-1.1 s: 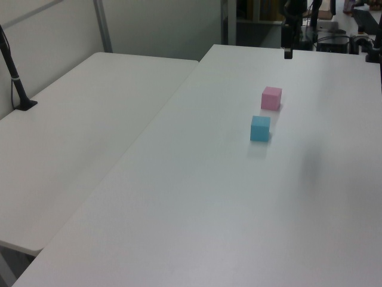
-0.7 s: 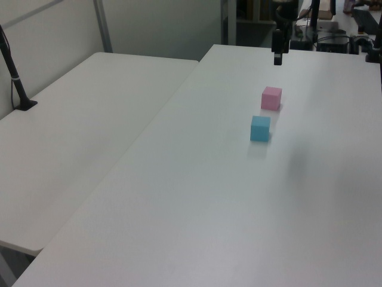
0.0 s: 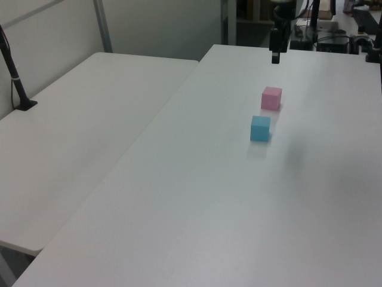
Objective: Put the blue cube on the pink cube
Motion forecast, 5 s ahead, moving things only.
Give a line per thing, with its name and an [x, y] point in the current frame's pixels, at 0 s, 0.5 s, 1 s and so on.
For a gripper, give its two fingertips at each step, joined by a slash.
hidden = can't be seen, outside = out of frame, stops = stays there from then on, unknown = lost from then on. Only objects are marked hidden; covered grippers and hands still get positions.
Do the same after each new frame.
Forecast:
blue cube: [260, 129] [260, 129] [260, 129] [260, 130] [260, 130] [259, 89] [274, 73] [275, 81] [273, 83] stops
gripper: [283, 53]/[276, 63] [272, 66]/[265, 77] [268, 91]/[265, 105] [262, 119]/[261, 135] [260, 123]/[259, 134] [260, 82]/[258, 91] [277, 64]/[274, 72] [278, 76]/[275, 84] [275, 77]/[272, 85] [275, 78]/[272, 86] [275, 73]/[269, 84]

